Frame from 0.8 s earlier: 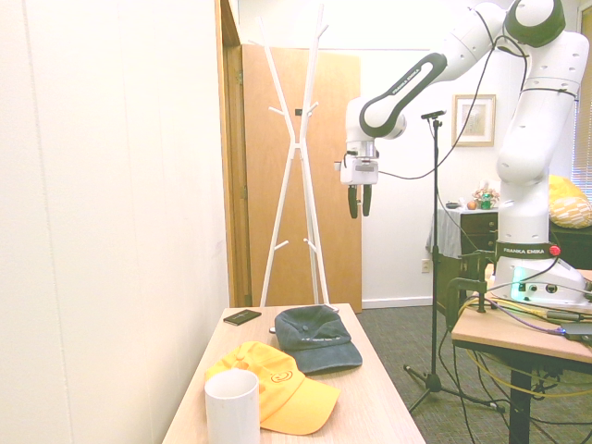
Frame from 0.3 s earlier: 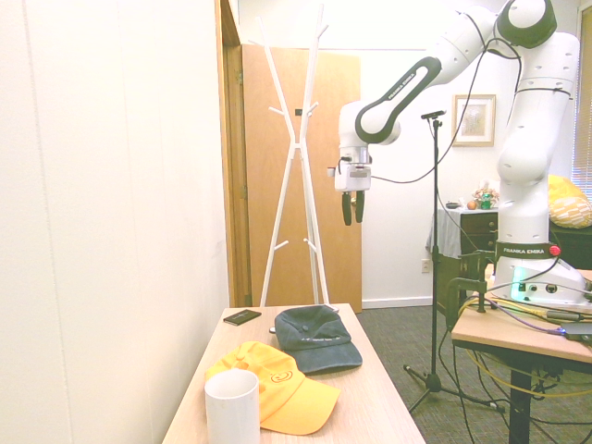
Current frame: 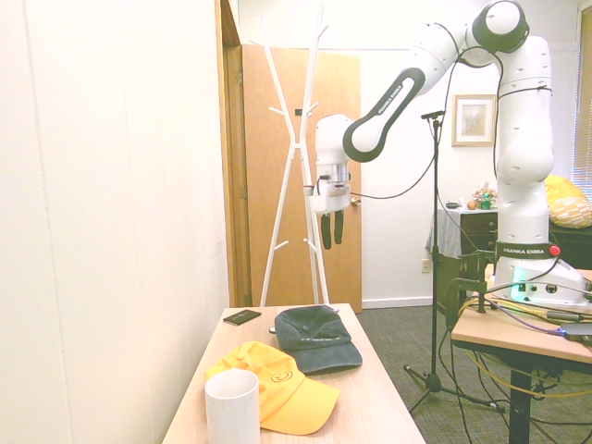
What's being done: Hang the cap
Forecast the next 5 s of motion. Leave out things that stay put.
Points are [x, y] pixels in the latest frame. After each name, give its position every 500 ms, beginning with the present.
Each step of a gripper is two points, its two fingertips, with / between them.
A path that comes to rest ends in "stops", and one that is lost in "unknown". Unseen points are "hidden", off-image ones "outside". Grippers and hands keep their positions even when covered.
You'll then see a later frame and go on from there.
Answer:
dark baseball cap: [316, 339] [316, 339] [316, 339] [316, 339] [316, 338] [315, 329] [312, 268] [320, 148] [326, 100] [316, 129] [315, 135]
black two-finger gripper: [327, 249]/[339, 244] [300, 302]/[312, 292] [300, 310]/[310, 301] [301, 317]/[309, 308] [305, 315]/[308, 311] [306, 300]/[308, 297] [309, 223]/[311, 220] [315, 107]/[317, 105] [323, 61]/[325, 58] [315, 92]/[317, 90] [314, 97]/[318, 92]

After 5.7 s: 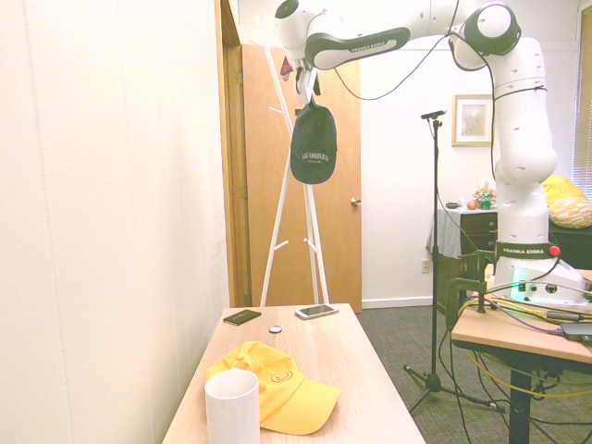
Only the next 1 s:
black two-finger gripper: [312, 105]/[318, 94] [306, 105]/[315, 96] [292, 111]/[305, 111]

